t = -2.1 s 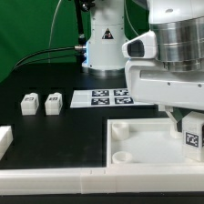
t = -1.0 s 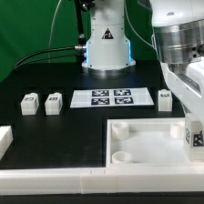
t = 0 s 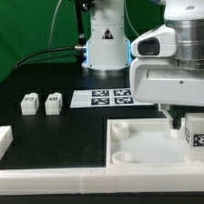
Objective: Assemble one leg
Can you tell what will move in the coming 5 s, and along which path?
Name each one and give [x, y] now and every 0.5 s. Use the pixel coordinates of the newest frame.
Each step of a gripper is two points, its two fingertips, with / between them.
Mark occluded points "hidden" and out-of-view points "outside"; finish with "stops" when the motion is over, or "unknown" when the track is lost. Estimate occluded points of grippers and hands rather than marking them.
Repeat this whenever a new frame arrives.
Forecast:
gripper: [182, 129]/outside [176, 135]/outside [188, 134]/outside [187, 133]/outside [187, 130]/outside [191, 128]/[199, 137] [193, 128]/[198, 137] [185, 125]/outside [177, 127]/outside [173, 133]/outside [180, 134]/outside

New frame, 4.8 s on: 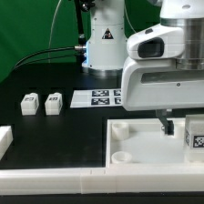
gripper: [171, 134]/outside [183, 134]/[202, 133] [184, 132]/outside [190, 130]/outside [197, 129]/[202, 138] [198, 129]/[201, 138] [190, 124]/outside [181, 127]/outside [176, 132]/outside [176, 134]/outside [188, 134]/outside

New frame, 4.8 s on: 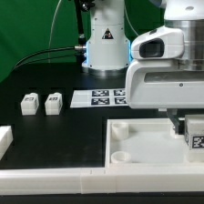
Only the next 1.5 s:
white table leg with marker tags: [197, 140] [191, 139] [181, 138] [173, 138]
white square tabletop: [153, 144] [150, 142] [145, 139] [140, 137]
gripper: [181, 134]/outside [188, 134]/outside [172, 130]/[192, 136] [162, 129]/[187, 137]

